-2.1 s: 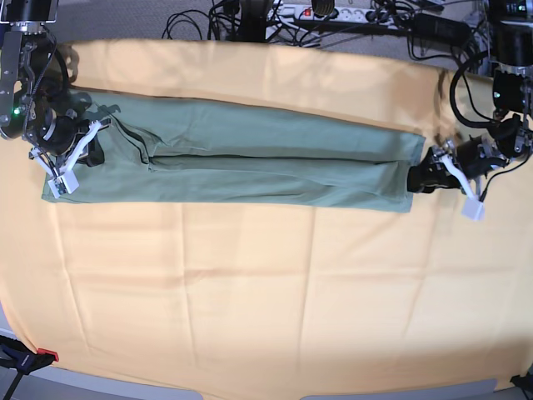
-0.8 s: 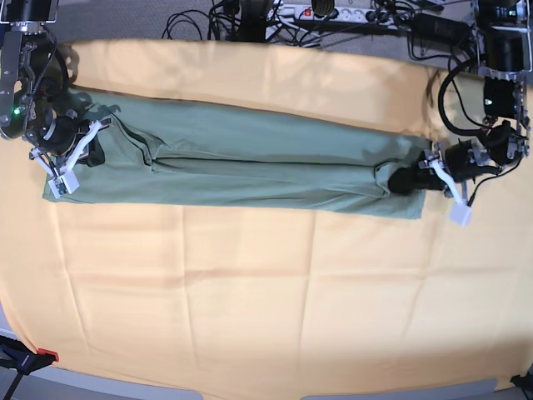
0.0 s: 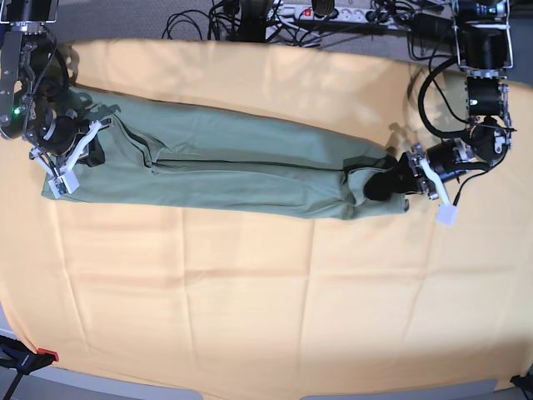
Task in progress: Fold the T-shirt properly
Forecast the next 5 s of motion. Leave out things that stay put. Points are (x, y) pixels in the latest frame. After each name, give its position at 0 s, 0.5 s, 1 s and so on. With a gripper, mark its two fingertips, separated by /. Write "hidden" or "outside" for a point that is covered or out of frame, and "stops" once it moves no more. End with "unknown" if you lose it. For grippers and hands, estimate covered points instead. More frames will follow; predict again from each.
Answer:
green T-shirt: (217, 158) (222, 159) (227, 159) (222, 159) (210, 157) (195, 157) (185, 156) (179, 156) stops
robot's left gripper: (372, 197)/(371, 197) (390, 197)/(389, 196) (401, 192)/(400, 192) (383, 190)/(382, 190) (352, 195)/(351, 194) (310, 205)/(309, 204) (265, 187)/(264, 186) (257, 202)/(249, 196) (259, 194)/(249, 187) (258, 191)/(247, 183) (261, 214)/(250, 205)

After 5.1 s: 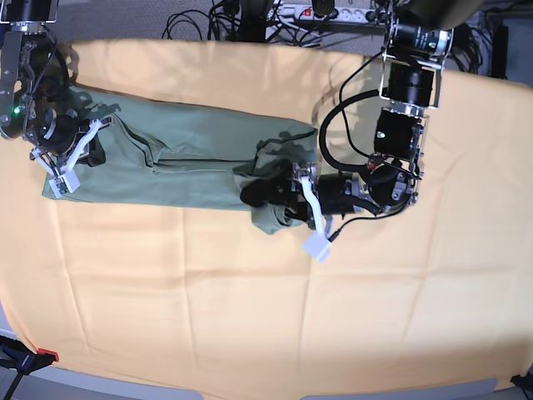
robot's left gripper: (259, 210)/(247, 202) (247, 202)/(235, 193) (246, 206)/(236, 194) (241, 213)/(237, 204) (287, 237)/(287, 237) (226, 191)/(226, 190) (227, 221)/(227, 221) (304, 242)/(303, 242) (350, 242)/(350, 241) stops
robot's right gripper: (106, 151)/(105, 151) (106, 151)/(105, 152) (106, 151)/(105, 152) (106, 152)/(105, 152) (106, 152)/(105, 152) (106, 153)/(105, 154) (105, 167)/(104, 167) (85, 213)/(62, 216) (30, 160)/(12, 150) (75, 147)/(60, 143) (103, 137)/(93, 138)

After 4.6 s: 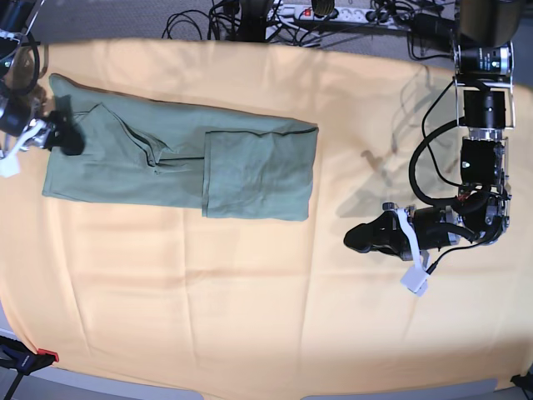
green T-shirt: (179, 155) (177, 153) (155, 153) (146, 155) (171, 156) (205, 155) (232, 154) (232, 154) (232, 154) (232, 154) (225, 166)
robot's left gripper: (350, 244)/(350, 244) (350, 245)/(350, 245) (350, 245)/(350, 245) (348, 244)/(348, 244) (347, 242)/(347, 242) (347, 240)/(347, 240) (347, 241)/(347, 241) (296, 179)/(296, 179) (250, 92)/(250, 91) (252, 97)/(252, 96) (271, 160)/(270, 159)
robot's right gripper: (84, 141)/(70, 139) (101, 134)/(96, 134) (75, 147)/(73, 148) (73, 172)/(70, 173) (169, 169)/(167, 171) (264, 140)/(241, 174) (255, 169)/(230, 202) (184, 242)/(183, 243) (191, 241)/(190, 242) (193, 222)/(192, 223) (194, 189)/(194, 190)

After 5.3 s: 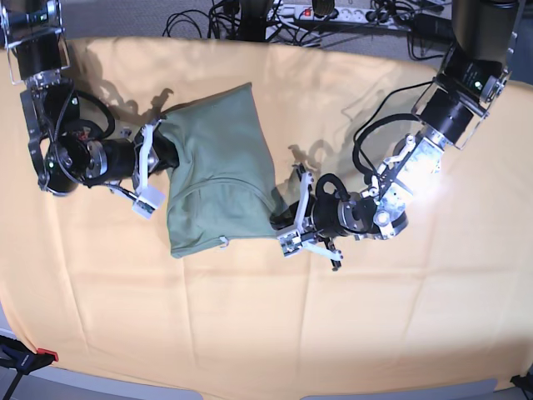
robot's left gripper: (277, 227)/(277, 227) (308, 277)/(308, 277) (342, 251)/(341, 250) (346, 234)/(346, 233) (351, 213)/(351, 213) (358, 163)/(358, 163) (420, 78)/(420, 77) outside outside outside outside
robot's right gripper: (190, 155)/(190, 156) (134, 175)/(133, 176) (161, 140)/(160, 141) (173, 110)/(172, 110) (108, 157)/(107, 157) (81, 124)/(80, 124) (85, 33)/(84, 34) outside outside outside outside

